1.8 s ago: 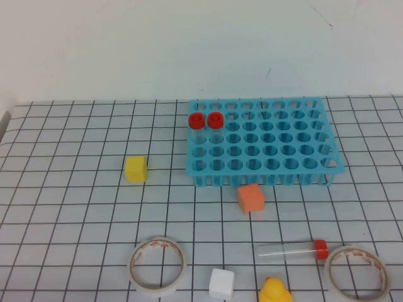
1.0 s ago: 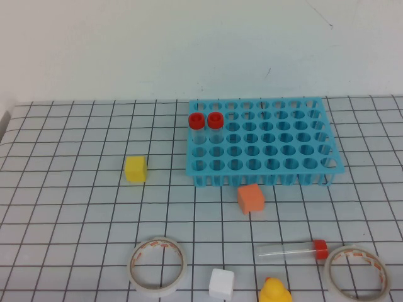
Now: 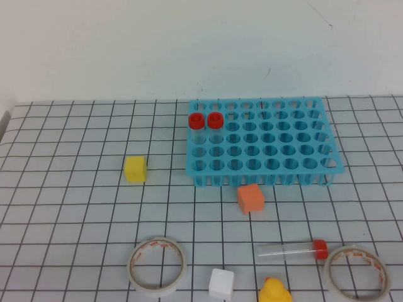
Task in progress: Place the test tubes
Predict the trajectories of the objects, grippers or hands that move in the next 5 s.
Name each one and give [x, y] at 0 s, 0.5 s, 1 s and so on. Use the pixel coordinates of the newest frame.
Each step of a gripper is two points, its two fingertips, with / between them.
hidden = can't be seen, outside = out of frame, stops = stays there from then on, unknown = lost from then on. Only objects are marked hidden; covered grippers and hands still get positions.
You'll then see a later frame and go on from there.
left gripper: outside outside outside [16, 268]/[13, 260] [13, 266]/[11, 258] [13, 266]/[11, 258] [13, 268]/[11, 260] [14, 272]/[12, 264] [19, 274]/[16, 266] [26, 275]/[24, 267] [27, 275]/[25, 267]
right gripper: outside outside outside outside [290, 291]/[288, 283] [317, 274]/[310, 265] [326, 270]/[317, 260] [327, 258]/[316, 248] [327, 245]/[309, 237] [327, 256]/[303, 240] [318, 267]/[295, 244]

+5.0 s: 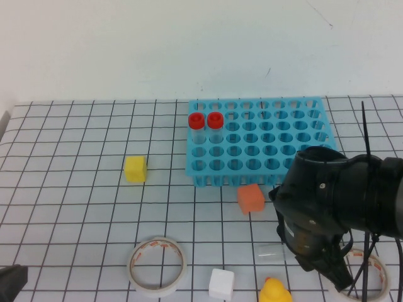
left gripper: [27, 275]/[25, 267] [28, 277]/[25, 269] [29, 284]/[26, 276] outside outside outside outside outside outside outside outside
right gripper: [318, 267]/[295, 244] [331, 263]/[305, 242] [324, 267]/[300, 242] [314, 259]/[288, 244] [314, 259]/[288, 244] [312, 264]/[295, 242] [307, 269]/[300, 242] [306, 267]/[300, 242] [305, 266]/[300, 242] [302, 268]/[300, 244] [302, 259]/[300, 245]

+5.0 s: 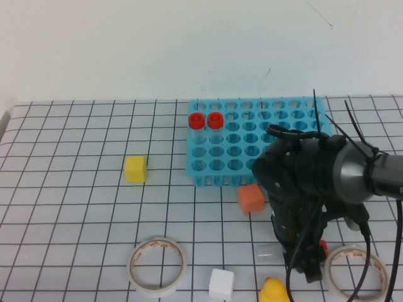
clear test tube with red cap: [292, 252] [284, 228] [275, 204] [272, 156] [288, 108] [318, 60] hidden hidden [331, 160] [302, 178] [275, 192]
left gripper: outside outside outside outside outside outside [37, 254]/[33, 246] [64, 238]/[60, 229] [129, 187]/[122, 174] [201, 176]/[181, 143] [247, 184]/[220, 145]
right gripper: [302, 259]/[300, 245] [295, 232]/[286, 220] [287, 205]/[273, 194] [283, 151]/[265, 145] [296, 98]/[277, 99] [322, 48]/[305, 53] outside outside [309, 161]/[337, 137] [281, 178]/[309, 156] [254, 194]/[282, 172]

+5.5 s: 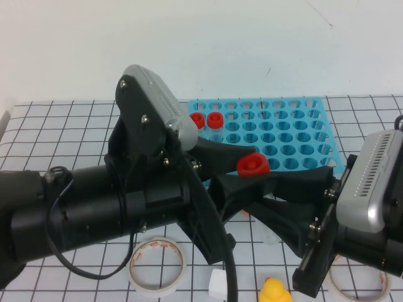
clear test tube with red cap: [261, 198] [261, 197] [255, 176] [257, 148] [258, 121] [249, 100] [238, 101] [236, 109] [237, 116] [234, 114] [235, 117]
left gripper: [276, 181]/[255, 153] [275, 180]/[254, 151] [276, 162]/[255, 131] [276, 134]/[258, 113] [276, 106]/[261, 95] [266, 81]/[250, 73] [252, 83]/[237, 76] [251, 92]/[236, 86] [251, 99]/[236, 93] [247, 97]/[232, 91] [248, 100]/[233, 95]
right gripper: [239, 200]/[268, 177] [239, 199]/[267, 177] [231, 216]/[269, 175] [281, 226]/[304, 199] [332, 236]/[339, 222] outside outside outside outside outside outside

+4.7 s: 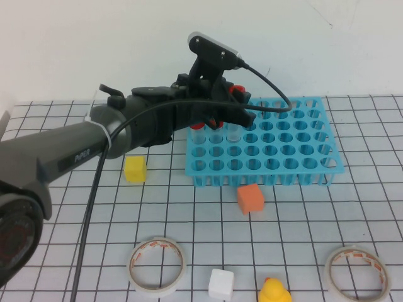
clear test tube with red cap: [235, 114] [235, 120] [235, 131] stops
left gripper: [248, 96]/[233, 91] [248, 103]/[232, 98] [262, 108]/[230, 92] outside outside [33, 137]/[25, 130] [47, 191]/[39, 184] [6, 281]/[3, 274] outside outside outside

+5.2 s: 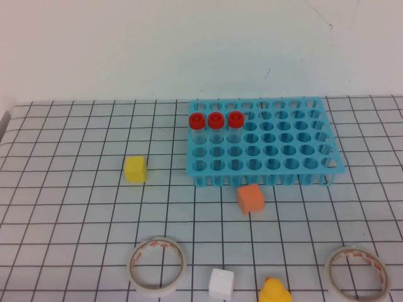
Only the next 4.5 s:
clear test tube with red cap: hidden hidden hidden hidden hidden hidden hidden [365, 148] [399, 152] hidden

